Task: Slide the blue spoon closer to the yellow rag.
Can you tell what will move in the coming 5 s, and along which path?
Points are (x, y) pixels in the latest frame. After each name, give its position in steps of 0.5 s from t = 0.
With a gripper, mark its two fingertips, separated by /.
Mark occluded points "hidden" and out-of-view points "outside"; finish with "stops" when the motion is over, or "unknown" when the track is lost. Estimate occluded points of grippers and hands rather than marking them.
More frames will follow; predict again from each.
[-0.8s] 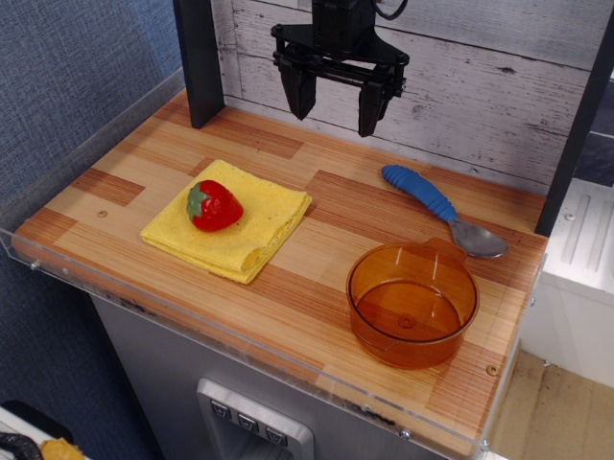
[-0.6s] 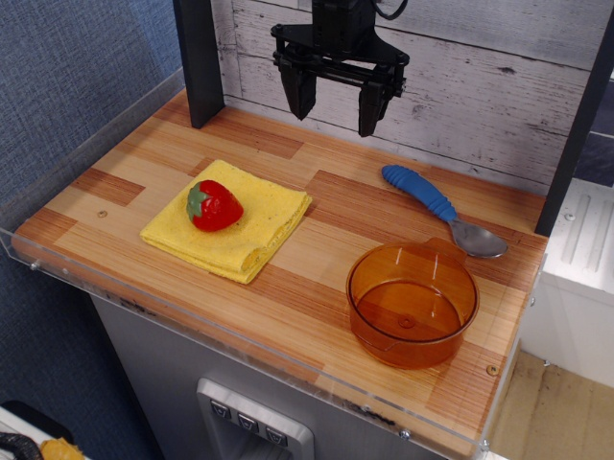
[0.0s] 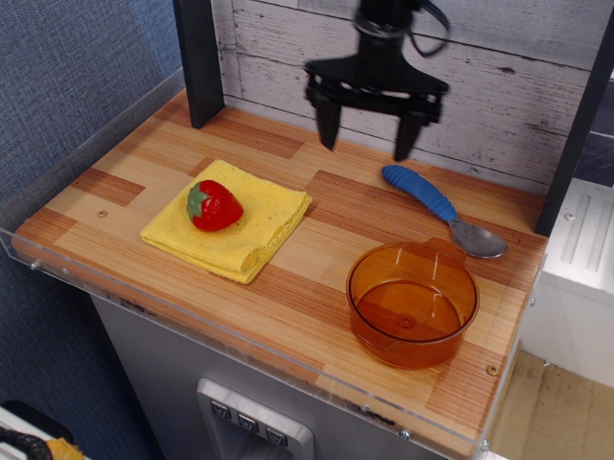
blue-handled spoon: (444, 211) (444, 211) (444, 211) (447, 210) (454, 203) (440, 205) (387, 181) (331, 162) (306, 157) (297, 158) (295, 160)
black robot gripper: (329, 149)/(399, 160) (381, 172)/(452, 170) (399, 194)/(465, 182) (410, 214)/(469, 198) (428, 213)/(462, 201) (422, 216)/(450, 204) (371, 194)/(396, 181) (317, 178)/(339, 163) (294, 173)/(315, 158) (286, 173)/(307, 157) (285, 175)/(306, 159)

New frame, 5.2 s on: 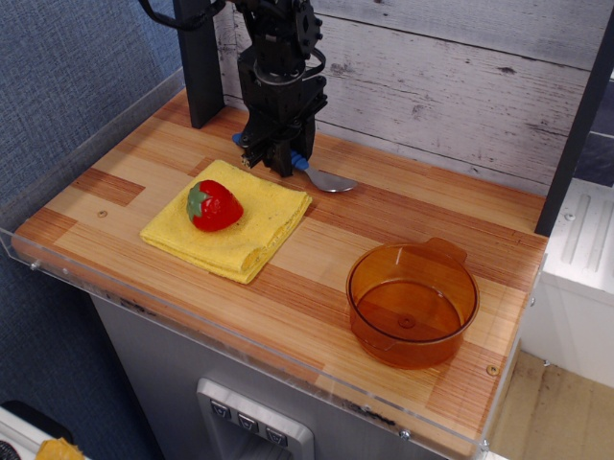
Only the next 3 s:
black robot gripper: (285, 175)/(305, 160) (279, 183)/(311, 157) (273, 168)/(318, 138) (297, 149)/(355, 131) (341, 151)/(413, 147) (394, 165)/(476, 174) (455, 188)/(542, 209)

